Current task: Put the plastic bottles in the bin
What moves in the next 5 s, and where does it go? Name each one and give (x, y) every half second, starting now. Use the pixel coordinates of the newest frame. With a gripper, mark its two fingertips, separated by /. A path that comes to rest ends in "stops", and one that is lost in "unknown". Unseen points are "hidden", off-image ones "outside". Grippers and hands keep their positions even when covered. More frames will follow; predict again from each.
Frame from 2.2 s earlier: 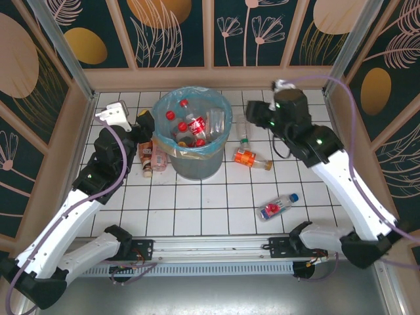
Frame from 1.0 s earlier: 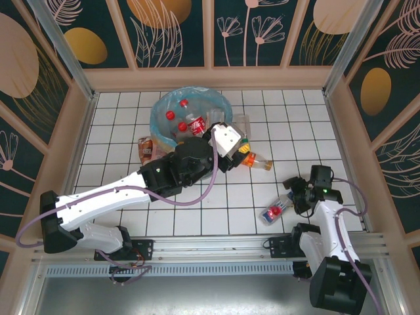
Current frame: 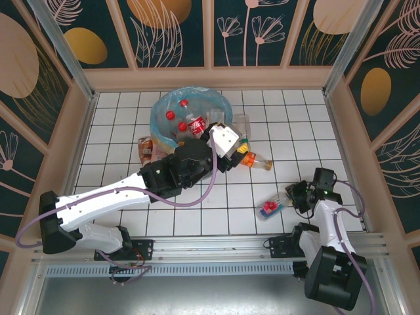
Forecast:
blue-capped water bottle: (275, 205) (262, 156) (215, 108) (181, 106) (180, 104) (187, 105) (190, 108) (199, 120) (201, 129) (203, 131) (205, 136)
robot's left gripper: (227, 127)/(244, 143) (196, 107)/(218, 114) (140, 92)/(161, 91) (138, 108)/(159, 106) (131, 110)/(152, 108) (136, 111)/(157, 109) (134, 111)/(155, 109) (136, 113)/(157, 110) stops
robot's right gripper: (287, 191)/(290, 197) (298, 135)/(301, 140) (200, 74)/(207, 72) (171, 85)/(178, 82) (170, 87)/(176, 83) (180, 87)/(186, 84) (185, 89)/(191, 85) (190, 107)/(196, 104) (192, 114)/(198, 110) (189, 120)/(199, 114) (187, 106)/(191, 103)

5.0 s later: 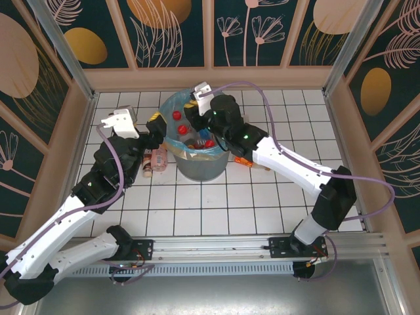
clear bottle with green label and white cap: (243, 131) (243, 131) hidden (243, 131) (243, 131) (244, 131) (248, 125) (247, 102) (214, 92) (195, 112) (190, 130)
robot's left gripper: (136, 115)/(157, 113) (136, 115)/(157, 113) (140, 116)/(162, 114) (179, 113)/(197, 119) (226, 133)/(239, 146) (220, 128)/(235, 140) (212, 122)/(229, 133) (170, 118)/(191, 120) (154, 118)/(176, 118) (149, 120)/(171, 119) (146, 122)/(167, 121)
robot's right gripper: (187, 106)/(191, 103) (190, 112)/(192, 112) (202, 93)/(214, 89) (262, 102)/(279, 106) (244, 120)/(262, 124) (235, 125)/(251, 128) (242, 119)/(253, 120) (241, 84)/(255, 84) (206, 82)/(220, 76) (178, 114)/(188, 105) (170, 125)/(184, 111)

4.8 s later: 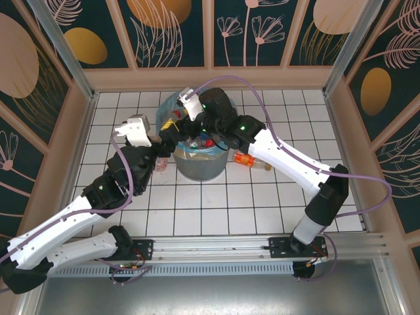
clear bottle with green label and white cap: (190, 129) (188, 131) (190, 136) (193, 138) (195, 139) (195, 139) hidden hidden (196, 139) stops
orange-label bottle with gold cap: (252, 159) (252, 159) (252, 159) (252, 159) (252, 159) (252, 159) (250, 161) (248, 163) (251, 155) (241, 142) (220, 128)
robot's left gripper: (148, 122)/(170, 121) (142, 123)/(163, 121) (138, 125)/(160, 122) (140, 126)/(162, 123) (159, 115)/(181, 116) (216, 119)/(233, 130) (212, 121)/(231, 130) (203, 121)/(224, 130) (197, 119)/(218, 127) (162, 118)/(186, 120) (151, 120)/(174, 119)
robot's right gripper: (171, 126)/(185, 113) (165, 122)/(174, 113) (168, 134)/(171, 131) (169, 128)/(173, 125) (209, 103)/(219, 98) (262, 133)/(277, 132) (245, 156)/(261, 154) (239, 161)/(256, 157) (242, 156)/(254, 154) (249, 120)/(262, 118) (218, 87)/(233, 81)

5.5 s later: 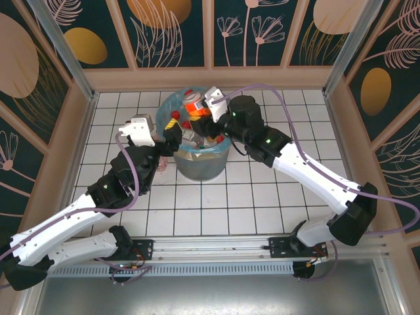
orange-label bottle with gold cap: (200, 115) (194, 116) (188, 116) (183, 117) (186, 121) (189, 124) (189, 126) (184, 128) (180, 129) stops
robot's left gripper: (150, 121)/(173, 120) (151, 121)/(175, 120) (144, 122)/(168, 119) (138, 124)/(161, 121) (139, 124)/(163, 122) (140, 125)/(163, 123) stops
robot's right gripper: (192, 117)/(204, 106) (188, 124)/(205, 108) (173, 109)/(185, 100) (171, 112)/(182, 106) (172, 114)/(182, 107) (183, 120)/(191, 112) (175, 127)/(187, 114) (180, 120)/(191, 111) (175, 120)/(182, 114) (172, 124)/(178, 119) (171, 122)/(181, 115)

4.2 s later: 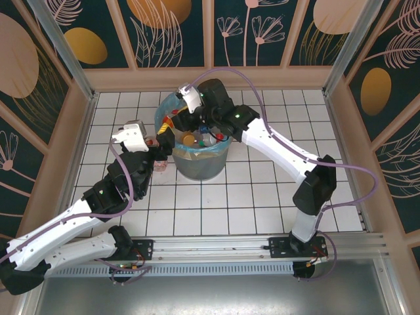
brown-label coffee bottle: (146, 156) (146, 156) (146, 156) (146, 156) (146, 156) (146, 157) (144, 156) (124, 128) (138, 103) (172, 101) (183, 109)
robot's left gripper: (141, 127)/(165, 124) (141, 128)/(165, 125) (137, 127)/(161, 124) (110, 116)/(131, 108) (127, 140)/(143, 131) (135, 151)/(151, 143) (136, 149)/(147, 144) (115, 124)/(126, 119) (108, 76)/(122, 71) (162, 84)/(174, 82) (167, 95)/(182, 89)
robot's right gripper: (173, 120)/(179, 115) (172, 124)/(178, 119) (172, 119)/(182, 111) (190, 112)/(202, 104) (188, 123)/(200, 114) (189, 128)/(204, 117) (193, 130)/(208, 120) (203, 124)/(218, 115) (225, 111)/(243, 103) (222, 112)/(239, 105) (220, 113)/(237, 106)

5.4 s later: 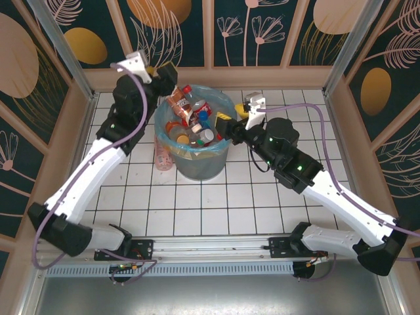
clear bottle with green label and white cap: (196, 137) (196, 138) (195, 138) (195, 139) (194, 139) (195, 142) (199, 143) (202, 145) hidden hidden hidden
orange-label bottle with gold cap: (177, 133) (177, 133) (177, 133) (177, 133) (177, 133) (180, 135) (182, 136) (184, 137) stops
brown-label coffee bottle: (182, 109) (184, 111) (186, 114) (187, 117) (189, 120) (192, 125) (194, 126) stops
grey bin with blue liner: (197, 133) (197, 133) (197, 133) (197, 133) (197, 133) (198, 134) (201, 135) (203, 135) stops
robot's left gripper: (152, 69)/(168, 64) (161, 79)/(175, 76) (174, 91)/(186, 90) (172, 97)/(186, 97) (165, 81)/(177, 80) (192, 106)/(198, 106) (199, 109)/(210, 111) (150, 79)/(169, 77) (137, 120)/(153, 113) (151, 139)/(166, 133) (153, 148)/(168, 143)
robot's right gripper: (218, 114)/(235, 107) (216, 119)/(232, 112) (214, 120)/(230, 113) (211, 122)/(227, 115) (209, 124)/(225, 117) (209, 124)/(224, 117) (209, 124)/(225, 117) (205, 124)/(221, 116) (170, 137)/(185, 124) (174, 137)/(189, 125) (178, 136)/(194, 124)

